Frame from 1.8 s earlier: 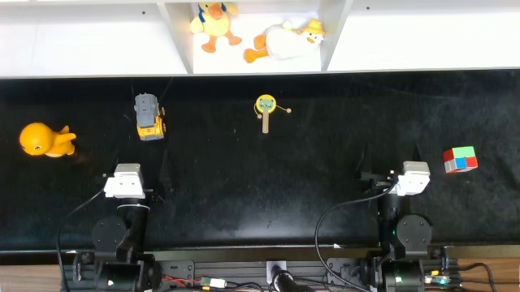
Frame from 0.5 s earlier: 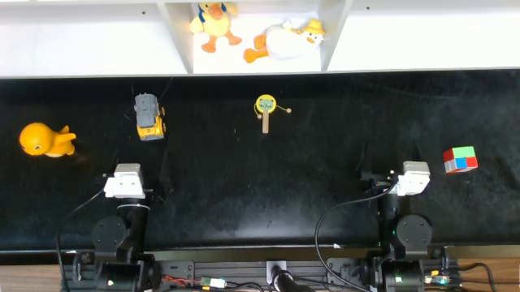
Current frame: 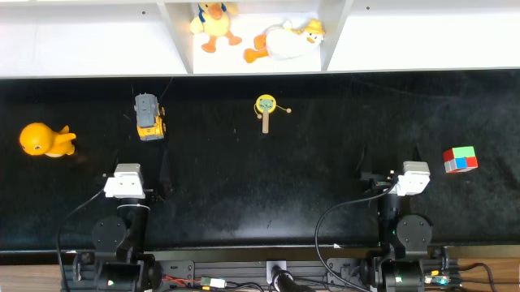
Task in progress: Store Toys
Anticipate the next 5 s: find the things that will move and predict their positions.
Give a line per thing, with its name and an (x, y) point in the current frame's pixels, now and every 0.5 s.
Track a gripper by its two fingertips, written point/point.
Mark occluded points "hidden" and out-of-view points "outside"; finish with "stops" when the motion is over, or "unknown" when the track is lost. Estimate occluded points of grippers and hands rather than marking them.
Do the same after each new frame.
robot's left gripper: (121, 150)/(165, 151) (131, 160)/(169, 155) (122, 170)/(160, 158) (87, 165)/(127, 155) (52, 173)/(96, 169) (12, 169)/(60, 162) (7, 155)/(54, 150) (9, 150)/(52, 143) (16, 138)/(59, 134) (36, 137)/(44, 136) (31, 129)/(36, 128)

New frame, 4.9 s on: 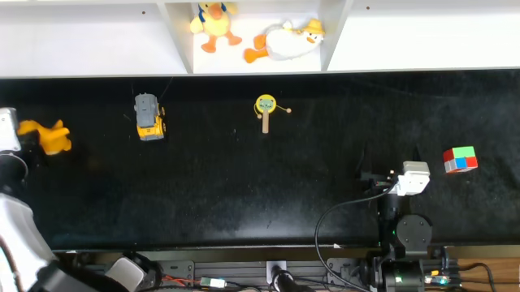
orange dinosaur toy: (41, 137) (43, 112) (44, 87) (45, 62) (45, 60) (46, 56) (48, 51) (50, 46) stops
robot's left gripper: (30, 134)/(36, 133) (51, 107)/(57, 105) (33, 71)/(38, 68) (31, 61)/(36, 58) (29, 57)/(34, 55) (35, 47)/(39, 45) (39, 42)/(44, 40) (21, 46)/(61, 30) (22, 46)/(61, 30) (30, 53)/(72, 39) (21, 79)/(67, 62)

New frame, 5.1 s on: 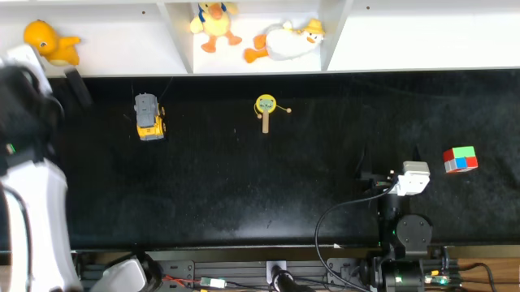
grey and yellow toy truck: (149, 117) (149, 117) (149, 117) (149, 117) (148, 115) (141, 109) (133, 86) (142, 52) (147, 39) stops
robot's left gripper: (31, 95)/(76, 79) (110, 138)/(149, 128) (138, 134)/(174, 127) (130, 129)/(167, 122) (139, 123)/(156, 119) (127, 119)/(146, 115) (122, 96)/(142, 92) (129, 49)/(148, 46) (137, 47)/(155, 45) (128, 62)/(168, 58) (111, 84)/(155, 79)

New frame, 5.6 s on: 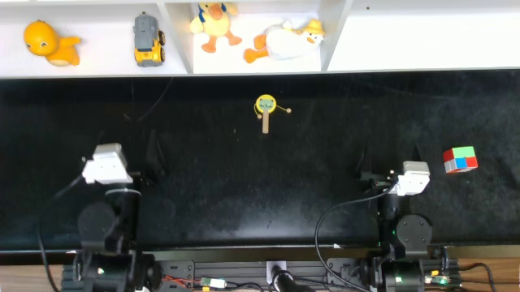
robot's left gripper: (107, 134)/(153, 131) (119, 151)/(163, 150) stops
robot's right gripper: (369, 144)/(415, 146) (369, 144)/(415, 146) (369, 144)/(415, 146) (369, 144)/(415, 146) (346, 155)/(389, 154) (303, 147)/(346, 142) (259, 130)/(300, 124) (248, 127)/(286, 124) (254, 123)/(292, 121) (253, 124)/(290, 121) (257, 129)/(280, 126)

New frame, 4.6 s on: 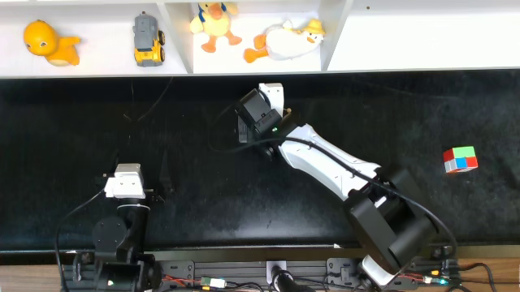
yellow rattle drum: (266, 110) (266, 110) hidden hidden (365, 96) (363, 59) (361, 39) stops
robot's right gripper: (252, 125)/(289, 122) (262, 128)/(275, 127) (270, 134)/(273, 133) (337, 132)/(341, 132) (366, 118)/(370, 118) (365, 83)/(369, 82) (365, 56)/(369, 55) (350, 59)/(389, 52) (364, 97)/(408, 90) (379, 141)/(426, 135) (379, 135)/(424, 128)

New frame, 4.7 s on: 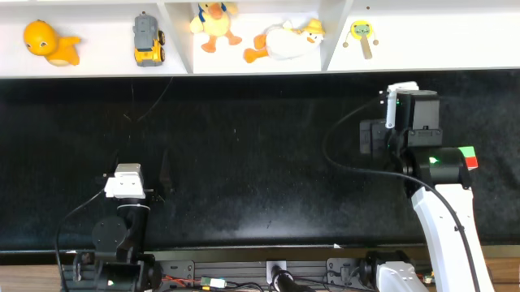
multicoloured puzzle cube: (461, 160) (461, 160) (461, 160) (461, 160) (461, 160) (461, 160) (461, 160) (460, 159) (456, 148) (456, 115) (451, 73)
robot's right gripper: (372, 132)/(418, 126) (417, 154)/(464, 152) (459, 193)/(507, 189) (458, 173)/(499, 170) (440, 159)/(478, 153) (439, 166)/(477, 163) (438, 168)/(476, 165) (452, 163)/(471, 162) (445, 155)/(465, 154) (452, 116)/(474, 112) (443, 75)/(464, 71)

